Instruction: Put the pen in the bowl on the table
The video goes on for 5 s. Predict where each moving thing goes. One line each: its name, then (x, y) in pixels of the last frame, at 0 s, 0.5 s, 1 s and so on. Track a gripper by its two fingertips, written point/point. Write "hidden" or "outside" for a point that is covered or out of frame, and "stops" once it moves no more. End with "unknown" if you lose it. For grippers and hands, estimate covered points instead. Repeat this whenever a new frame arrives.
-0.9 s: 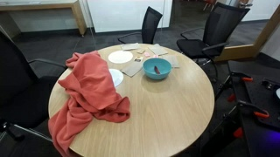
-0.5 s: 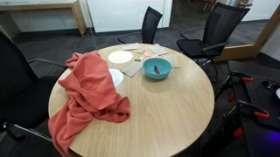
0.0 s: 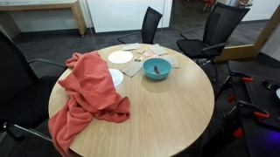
gripper: outside outside (191, 19)/(180, 21) (179, 35)/(165, 38) (172, 47)/(158, 50) (170, 55)/(156, 58) (169, 59)/(156, 63) (167, 62)/(154, 66) (166, 64)/(153, 69) (166, 67)/(153, 71) (163, 70)/(155, 73)

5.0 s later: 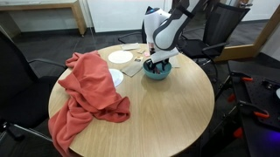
red pen: (157, 71) (158, 71) (159, 66) (162, 56) (164, 55) (166, 69) (166, 82) (165, 91) stops
gripper: (163, 70)/(155, 73) (159, 71)/(157, 72) (158, 66)/(156, 67) (161, 54)/(159, 54) (161, 54)/(158, 55) (161, 68)/(159, 69) (160, 80)/(158, 82) (160, 88)/(158, 92) (162, 82)/(155, 93) (163, 70)/(153, 82) (170, 60)/(160, 72)

